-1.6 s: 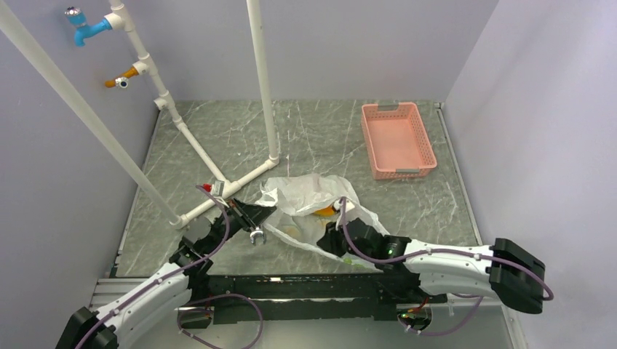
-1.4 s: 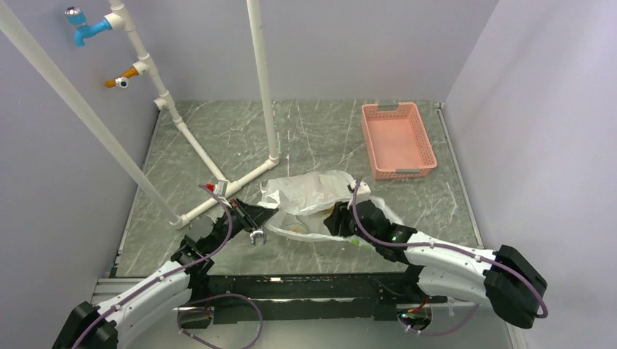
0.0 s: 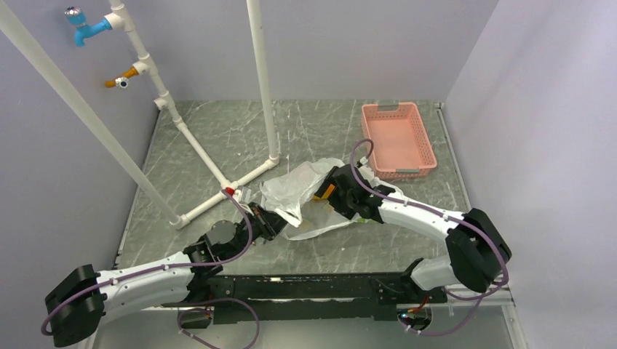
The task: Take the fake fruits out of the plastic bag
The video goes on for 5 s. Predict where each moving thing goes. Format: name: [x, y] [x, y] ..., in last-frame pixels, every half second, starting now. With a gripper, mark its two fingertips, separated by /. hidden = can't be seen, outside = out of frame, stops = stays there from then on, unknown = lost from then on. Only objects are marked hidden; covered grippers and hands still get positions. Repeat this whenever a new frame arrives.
white plastic bag: [323, 198] [322, 194] [320, 191] [318, 191] [316, 191] [313, 190] stops
orange fake mango: [325, 192] [322, 188] [319, 184] [317, 185] [317, 185] [314, 186] [314, 188] [319, 190] [356, 164] [408, 127] [396, 133]
robot's left gripper: [292, 214]/[292, 214] [296, 217]/[296, 217] [297, 214]/[297, 214] [298, 212]/[298, 212] [298, 213]/[298, 213] [298, 213]/[298, 213] [296, 213]/[296, 213] [291, 210]/[291, 210] [284, 209]/[284, 209] [279, 214]/[279, 214] [276, 214]/[276, 214]
robot's right gripper: [316, 192]/[335, 207] [310, 177]/[327, 195] [319, 182]/[333, 191] [313, 179]/[322, 187] [313, 177]/[327, 191] [311, 179]/[323, 189] [306, 180]/[319, 188] [302, 198]/[313, 197] [348, 167]/[365, 164] [404, 133]/[422, 140] [384, 133]/[399, 136]

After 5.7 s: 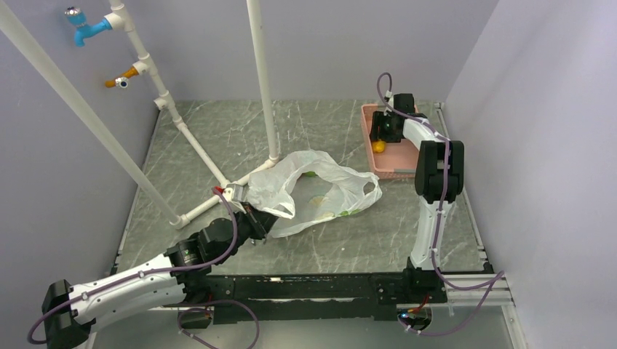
white plastic bag: [310, 192] [311, 191] [311, 191] [311, 191] [310, 190] [308, 188] [304, 182] [294, 186] [283, 187] stops
red fake pear: hidden hidden [298, 174] [298, 174] [298, 174] hidden hidden hidden [269, 178] hidden [269, 178]
robot's left gripper: [278, 213]/[278, 213] [281, 213]/[281, 213] [279, 211]/[279, 211] [277, 211]/[277, 211] [276, 209]/[276, 209] [285, 210]/[285, 210] [289, 208]/[289, 208] [277, 214]/[277, 214] [264, 221]/[264, 221] [261, 222]/[261, 222] [259, 221]/[259, 221]
robot's right gripper: [369, 141]/[383, 142] [374, 137]/[394, 140] [340, 120]/[362, 119] [308, 190]/[324, 176] [305, 199]/[314, 191] [293, 186]/[310, 182] [291, 172]/[311, 169] [264, 192]/[283, 182] [259, 178]/[280, 175] [265, 176]/[278, 175] [265, 188]/[276, 183]

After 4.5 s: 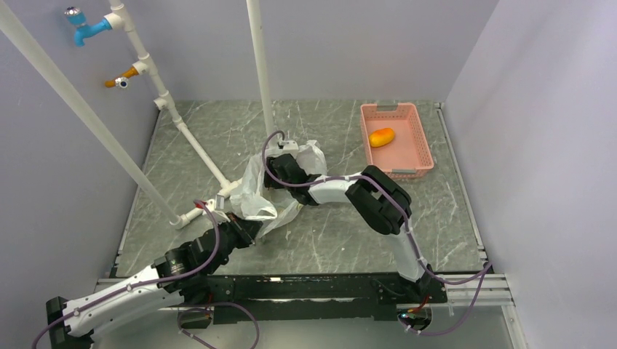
red fake pear: hidden [269, 178] [294, 179] hidden hidden hidden hidden hidden [390, 152] stops
robot's right gripper: [265, 176]/[278, 175] [265, 188]/[276, 183] [288, 189]/[299, 181] [364, 128]/[379, 133] [395, 144]/[406, 154] [384, 142]/[399, 155] [374, 136]/[394, 149] [332, 126]/[354, 124] [286, 169]/[297, 163] [278, 181]/[297, 169] [271, 164]/[295, 149]

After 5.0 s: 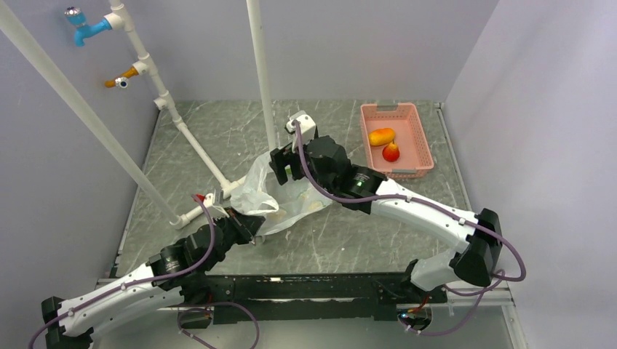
white plastic bag: [283, 190] [282, 189] [282, 186] [279, 178] [279, 177] [283, 181] [284, 182] [286, 184] [288, 190] [311, 186] [324, 183]
round green fake fruit: [290, 167] hidden hidden hidden hidden [285, 169] [297, 160] [350, 131] hidden hidden hidden
robot's left gripper: [263, 217]/[263, 217] [263, 217]/[263, 217] [270, 214]/[270, 214] [268, 216]/[268, 216] [269, 217]/[269, 217] [270, 217]/[270, 217] [269, 217]/[269, 217] [269, 219]/[269, 219] [276, 230]/[276, 230] [301, 232]/[301, 232] [309, 227]/[309, 227]
robot's right gripper: [270, 163]/[294, 148] [287, 181]/[300, 174] [283, 173]/[299, 166] [276, 166]/[299, 157] [281, 162]/[296, 156] [280, 169]/[297, 162] [286, 182]/[301, 172] [338, 131]/[359, 130] [382, 133]/[399, 144] [392, 129]/[408, 140] [403, 135]/[419, 146]

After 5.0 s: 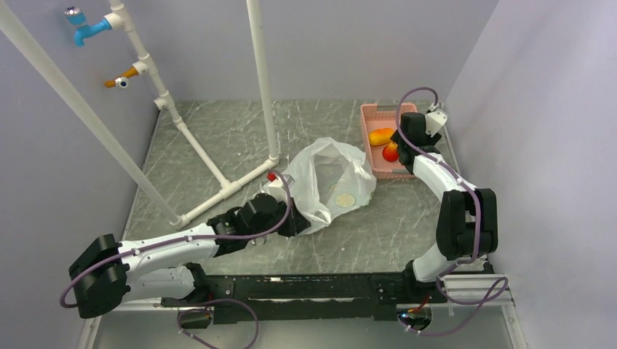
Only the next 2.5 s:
white plastic bag: [325, 183] [323, 180] [322, 176] [319, 172] [316, 180] [318, 186]
robot's left gripper: [310, 223]/[310, 223] [306, 219]/[306, 219] [303, 218]/[303, 218] [289, 206]/[306, 208] [262, 184]/[283, 191] [187, 168]/[209, 180]
robot's right gripper: [404, 136]/[419, 147] [401, 139]/[423, 154] [358, 136]/[384, 145] [361, 139]/[390, 142] [384, 138]/[415, 142] [434, 138]/[471, 143]

